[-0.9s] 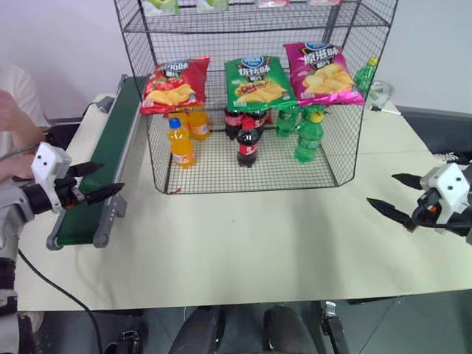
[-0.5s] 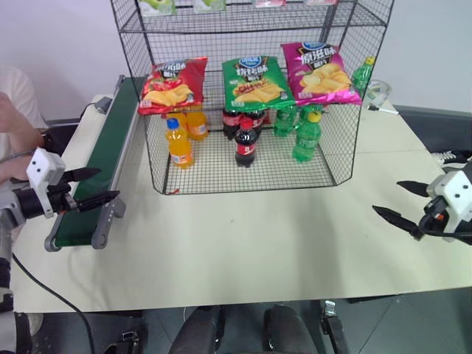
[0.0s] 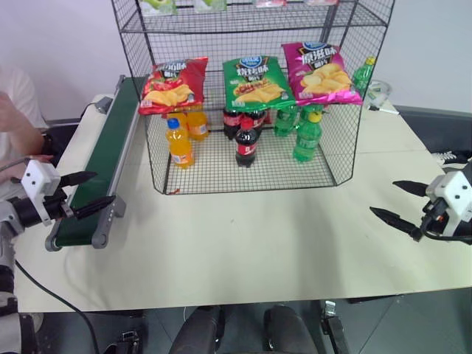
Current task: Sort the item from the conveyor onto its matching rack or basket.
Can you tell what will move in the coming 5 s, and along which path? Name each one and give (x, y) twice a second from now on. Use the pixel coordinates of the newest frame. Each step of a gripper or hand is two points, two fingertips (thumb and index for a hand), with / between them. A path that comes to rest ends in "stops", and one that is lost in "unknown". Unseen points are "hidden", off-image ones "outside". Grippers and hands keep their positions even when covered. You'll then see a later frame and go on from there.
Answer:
red chip bag: (175, 86) (175, 86) (175, 86) (157, 76) (111, 60) (129, 79) (122, 93) (117, 107) (111, 120) (105, 138) (95, 161)
left gripper: (97, 173)/(117, 196) (102, 173)/(120, 196) (105, 176)/(123, 199) (106, 176)/(127, 197) (108, 172)/(132, 191) (100, 181)/(129, 198) (74, 199)/(105, 212) (46, 208)/(87, 216) (18, 217)/(69, 220) (19, 216)/(58, 238) (21, 218)/(56, 243)
right gripper: (392, 183)/(369, 207) (386, 180)/(362, 205) (379, 180)/(357, 206) (363, 179)/(343, 205) (334, 180)/(317, 207) (277, 188)/(270, 223) (275, 180)/(266, 212) (273, 177)/(264, 209) (271, 174)/(262, 205) (267, 178)/(261, 212) (265, 181)/(259, 216)
human hand: (44, 156)/(53, 158) (24, 145)/(32, 156) (126, 104)/(137, 129) (146, 82)/(157, 98) (98, 59)/(104, 70) (122, 80)/(129, 93) (49, 131)/(56, 140) (53, 141)/(57, 150) (58, 150)/(58, 160) stops

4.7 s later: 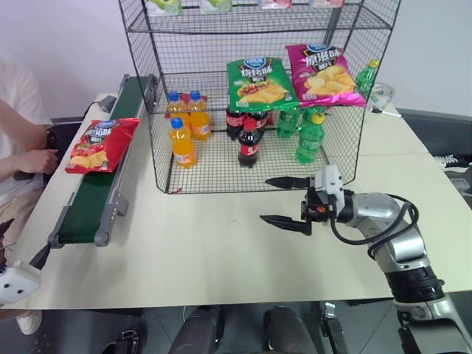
red chip bag: (102, 146) (90, 171) (78, 196) (70, 217) (77, 203) (91, 172) (139, 133) (179, 81) (178, 75) (188, 76) (185, 75)
left gripper: (14, 218)/(51, 243) (26, 218)/(60, 243) (38, 218)/(68, 243) (52, 223)/(69, 240) (72, 206)/(76, 216) (88, 173)/(91, 184) (135, 133)/(138, 142) (173, 80)/(176, 90) (180, 68)/(183, 77) (191, 66)/(196, 78) (179, 58)/(195, 87)
right gripper: (265, 181)/(260, 216) (265, 181)/(259, 215) (265, 180)/(258, 215) (265, 179)/(258, 213) (274, 174)/(264, 207) (289, 165)/(275, 198) (301, 152)/(280, 182) (308, 137)/(281, 165) (301, 135)/(274, 164) stops

